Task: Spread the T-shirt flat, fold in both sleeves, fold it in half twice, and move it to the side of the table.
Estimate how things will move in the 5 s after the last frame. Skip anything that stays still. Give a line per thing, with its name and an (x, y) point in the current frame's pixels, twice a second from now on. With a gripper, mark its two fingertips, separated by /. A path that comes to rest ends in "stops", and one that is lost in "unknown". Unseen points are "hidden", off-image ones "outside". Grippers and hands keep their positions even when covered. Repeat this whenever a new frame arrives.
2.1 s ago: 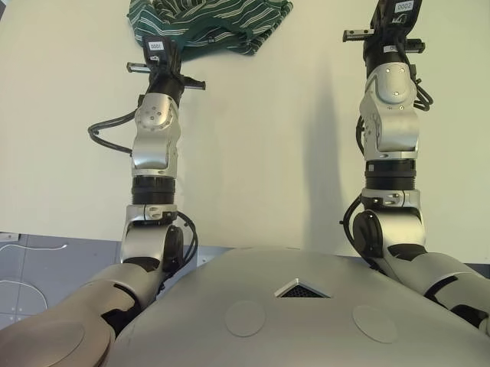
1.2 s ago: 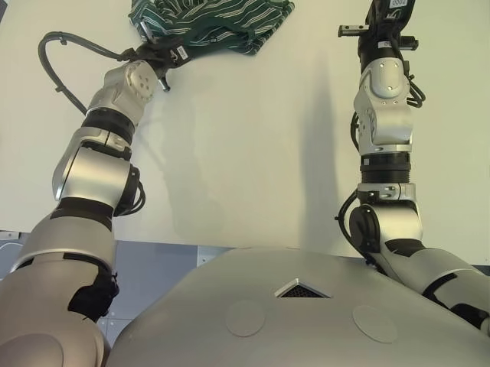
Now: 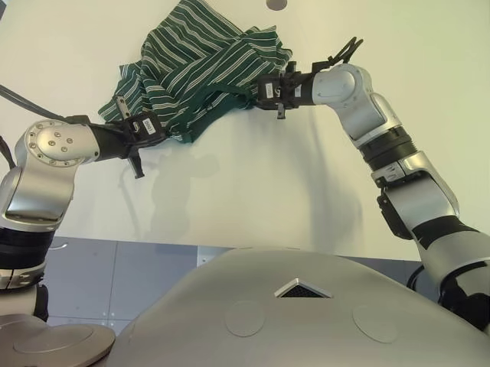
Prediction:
green striped T-shirt: (196, 74) (204, 58) (256, 32) (314, 14) (295, 17) (295, 28) (285, 28) (269, 22) (249, 16) (231, 45) (239, 116)
left gripper: (175, 130)/(175, 134) (155, 59)/(156, 64) outside outside outside (258, 34)/(267, 44) outside outside outside outside (168, 158)/(167, 163)
right gripper: (248, 99)/(248, 83) (260, 38)/(261, 35) outside outside outside outside outside outside outside outside (349, 111)/(348, 106)

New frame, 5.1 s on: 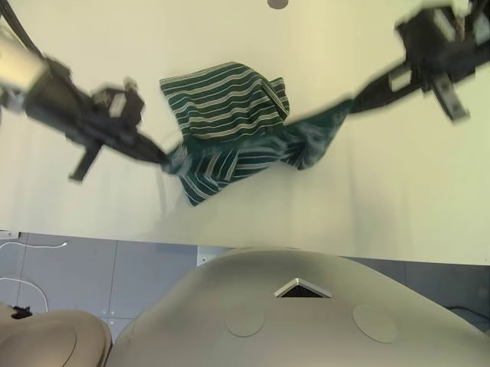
green striped T-shirt: (240, 130) (255, 168) (255, 168) (255, 168) (259, 161) (264, 154) (261, 131) (261, 126) (261, 126) (261, 124) (261, 122)
left gripper: (168, 158)/(167, 163) (198, 235)/(192, 252) (220, 95)/(220, 98) (221, 96)/(222, 99) (216, 107)/(217, 111) (212, 119)/(213, 122) (206, 87)/(208, 91) (179, 117)/(181, 121) (170, 140)/(170, 146) (156, 138)/(156, 143) (155, 137)/(157, 140)
right gripper: (349, 111)/(348, 106) (342, 219)/(336, 205) (267, 66)/(267, 63) (271, 94)/(271, 89) (287, 90)/(287, 86) (304, 86)/(304, 82) (311, 73)/(311, 69) (301, 79)/(303, 76) (294, 87)/(296, 84) (298, 86)/(300, 83) (313, 100)/(314, 97)

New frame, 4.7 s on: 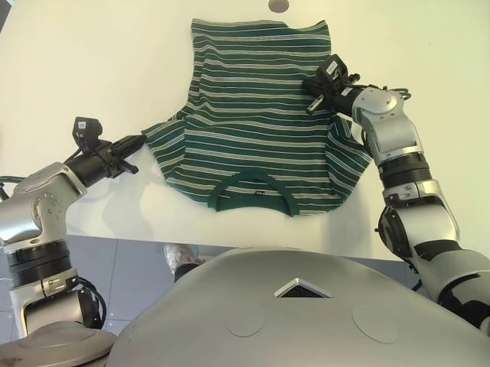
green striped T-shirt: (260, 122) (262, 121) (263, 120) (265, 119) (262, 117) (261, 116) (262, 120) (265, 127) (264, 99) (264, 99) (261, 111)
left gripper: (145, 135)/(146, 138) (162, 137)/(164, 141) (179, 139)/(181, 144) (196, 141)/(199, 147) (188, 129)/(192, 139) (189, 150)/(190, 165) (201, 173)/(200, 182) (201, 153)/(202, 157) (202, 68)/(204, 73) (243, 112)/(243, 115) (209, 127)/(209, 131)
right gripper: (302, 85)/(303, 82) (320, 110)/(321, 107) (338, 135)/(339, 132) (357, 161)/(358, 157) (330, 165)/(330, 149) (318, 185)/(319, 164) (320, 188)/(321, 180) (337, 147)/(337, 142) (325, 70)/(326, 65) (308, 84)/(309, 80) (293, 86)/(293, 82)

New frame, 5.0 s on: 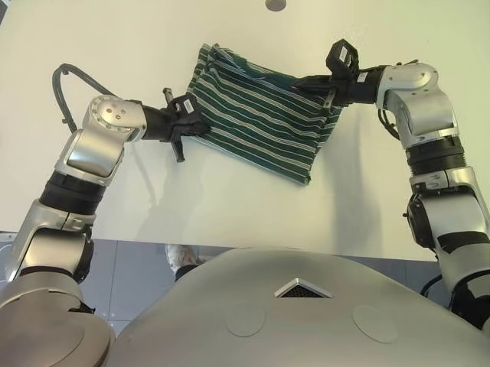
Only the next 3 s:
green striped T-shirt: (261, 111) (243, 110) (243, 110) (245, 110) (248, 111) (271, 101) (418, 111)
left gripper: (209, 127)/(209, 131) (204, 60)/(206, 63) (202, 161)/(203, 177) (215, 146)/(215, 154) (192, 94)/(193, 99) (165, 71)/(168, 75) (149, 80)/(154, 81)
right gripper: (293, 86)/(293, 82) (283, 113)/(283, 108) (312, 154)/(310, 134) (298, 132)/(298, 128) (289, 73)/(290, 67) (291, 40)/(296, 31) (412, 100)/(417, 95)

